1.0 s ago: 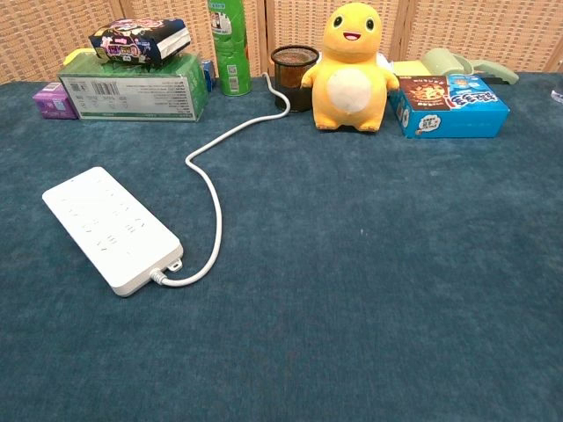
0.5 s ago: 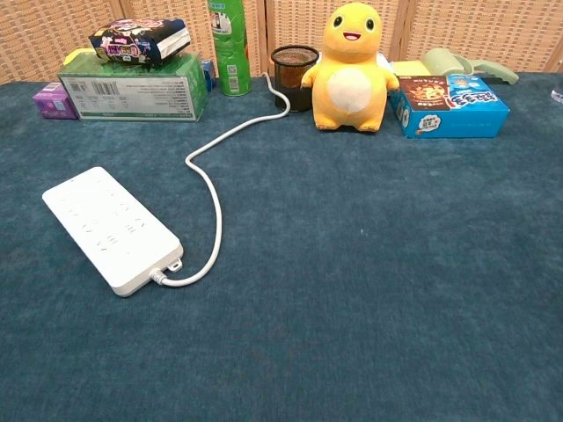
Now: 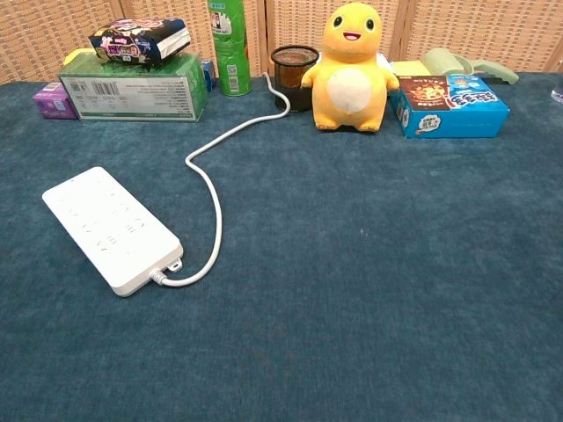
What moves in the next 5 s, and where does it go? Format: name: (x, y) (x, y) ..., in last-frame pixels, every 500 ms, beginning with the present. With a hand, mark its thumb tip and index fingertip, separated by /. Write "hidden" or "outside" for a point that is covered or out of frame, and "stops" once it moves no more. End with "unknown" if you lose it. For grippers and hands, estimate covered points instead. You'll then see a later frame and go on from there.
left robot hand: outside (0, 266)/(33, 166) (54, 324)/(113, 228) (84, 331)/(137, 246) (91, 320)/(135, 253) (91, 309)/(133, 245) (89, 309)/(129, 248) (93, 310)/(134, 248) (77, 287)/(119, 223) outside outside

